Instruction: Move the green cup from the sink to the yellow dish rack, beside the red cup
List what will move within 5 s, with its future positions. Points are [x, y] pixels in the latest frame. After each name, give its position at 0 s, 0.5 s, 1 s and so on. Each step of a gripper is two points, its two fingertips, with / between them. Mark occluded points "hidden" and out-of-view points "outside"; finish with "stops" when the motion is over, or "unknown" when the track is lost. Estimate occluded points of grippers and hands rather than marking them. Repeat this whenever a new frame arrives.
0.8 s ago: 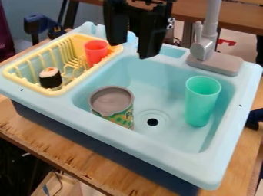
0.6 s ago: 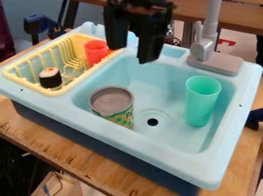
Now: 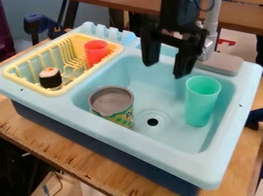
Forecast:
green plastic cup: [201, 100] [201, 100] [201, 101] [194, 102] [179, 78] [150, 42] [87, 15] [59, 12] [62, 23] [69, 36] [70, 44]
black robot gripper: [150, 65]/[180, 77] [163, 78]/[193, 88] [175, 88]/[208, 95] [173, 95]/[187, 96] [158, 69]/[170, 70] [128, 34]/[141, 34] outside outside [51, 24]/[59, 25] [56, 31]/[64, 32] [56, 38]/[66, 39]

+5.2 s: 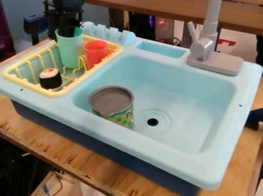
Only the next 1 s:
black robot gripper: [55, 41]/[66, 42] [48, 22]/[68, 27] [60, 13]/[83, 19]

